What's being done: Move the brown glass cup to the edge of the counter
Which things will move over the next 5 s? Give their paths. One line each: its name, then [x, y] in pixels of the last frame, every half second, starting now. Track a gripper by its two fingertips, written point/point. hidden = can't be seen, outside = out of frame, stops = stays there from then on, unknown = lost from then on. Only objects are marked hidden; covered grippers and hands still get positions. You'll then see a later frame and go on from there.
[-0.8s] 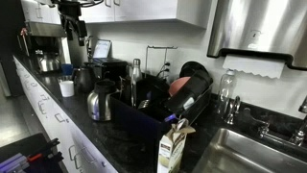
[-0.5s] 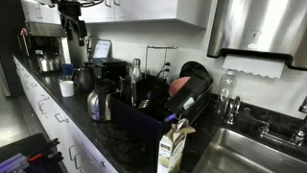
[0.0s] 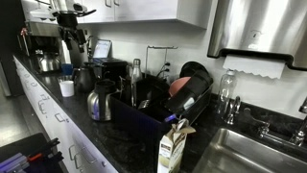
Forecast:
gripper: [83, 52]/[72, 49] [88, 54]/[77, 53] [92, 57]/[81, 56] [104, 72]/[92, 73] [104, 72]/[92, 73] [110, 71]/[98, 75] [112, 77]/[100, 81] [110, 83]/[99, 86] [108, 86]/[104, 87] [106, 88]/[105, 88] [106, 83]/[105, 83]

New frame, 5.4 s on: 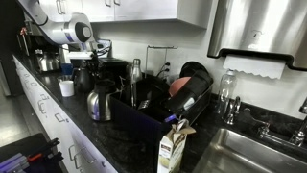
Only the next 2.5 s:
brown glass cup: [99, 80] [88, 84] [80, 91] [80, 92] stops
gripper: [98, 78]/[97, 78] [85, 81]/[85, 81] [77, 87]/[77, 87] [76, 89]/[75, 89] [78, 86]/[70, 85] [83, 75]/[69, 73]

